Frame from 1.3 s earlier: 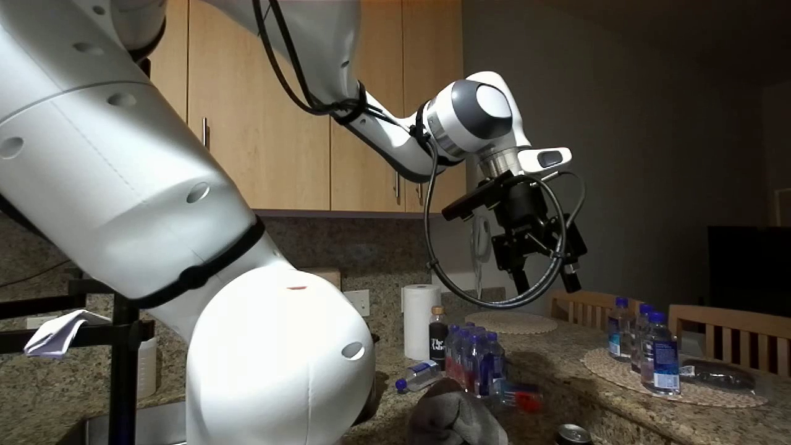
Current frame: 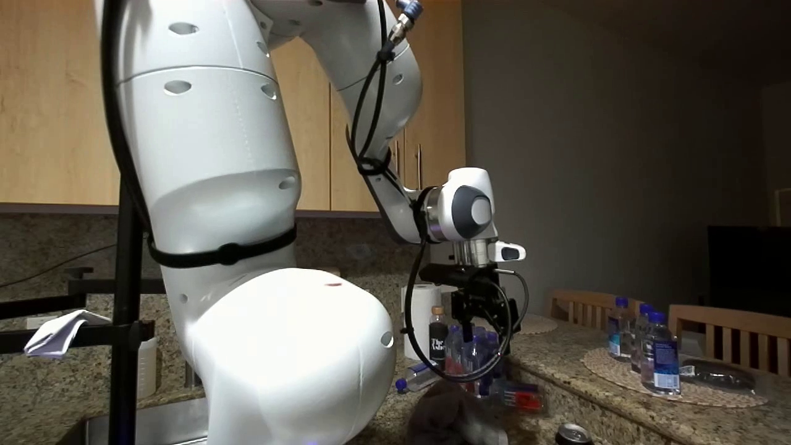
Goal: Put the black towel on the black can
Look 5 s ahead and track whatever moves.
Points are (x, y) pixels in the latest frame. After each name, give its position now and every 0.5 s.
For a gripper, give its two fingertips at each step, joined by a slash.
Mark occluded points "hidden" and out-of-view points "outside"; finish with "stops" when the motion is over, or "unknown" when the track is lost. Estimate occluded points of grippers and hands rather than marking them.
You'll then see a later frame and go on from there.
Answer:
gripper: (504, 354)/(470, 342) (503, 353)/(469, 341) (486, 350)/(453, 342) (487, 360)/(454, 353) (491, 368)/(457, 360) (497, 380)/(463, 371) (488, 400)/(454, 390) (490, 410)/(457, 400) (486, 408)/(452, 399) (483, 405)/(448, 397) (466, 415)/(432, 402)

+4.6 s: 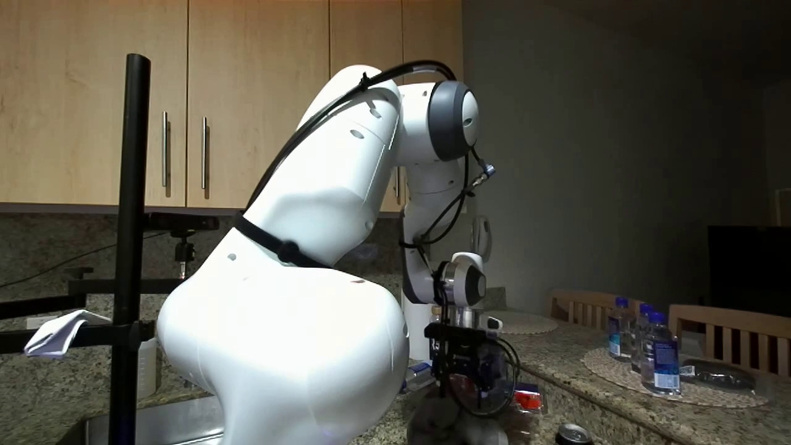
dark grey towel: (455, 420) (455, 420) (455, 420) (454, 421) (452, 421) (450, 416) (457, 405) (480, 379) (528, 365) (568, 377) (578, 402)
gripper: (480, 407)/(445, 398) (465, 416)/(431, 403) (470, 421)/(439, 404) (463, 423)/(446, 412) (452, 416)/(447, 414) (447, 407)/(443, 405) (463, 373)/(459, 371) (489, 335)/(484, 334) (531, 312)/(527, 312) (571, 333)/(566, 333) (576, 372)/(571, 371)

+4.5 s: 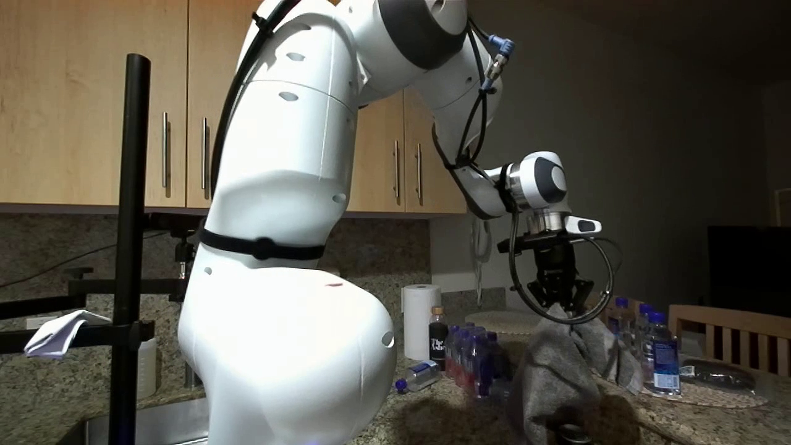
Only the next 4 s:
dark grey towel: (567, 376) (578, 401) (585, 417) (590, 428) (595, 436) stops
gripper: (569, 331)/(564, 330) (576, 370)/(571, 369) (588, 392)/(583, 390) (602, 391)/(596, 389) (622, 396)/(598, 386) (627, 390)/(591, 377) (618, 367)/(583, 356) (591, 335)/(554, 327) (566, 309)/(527, 305)

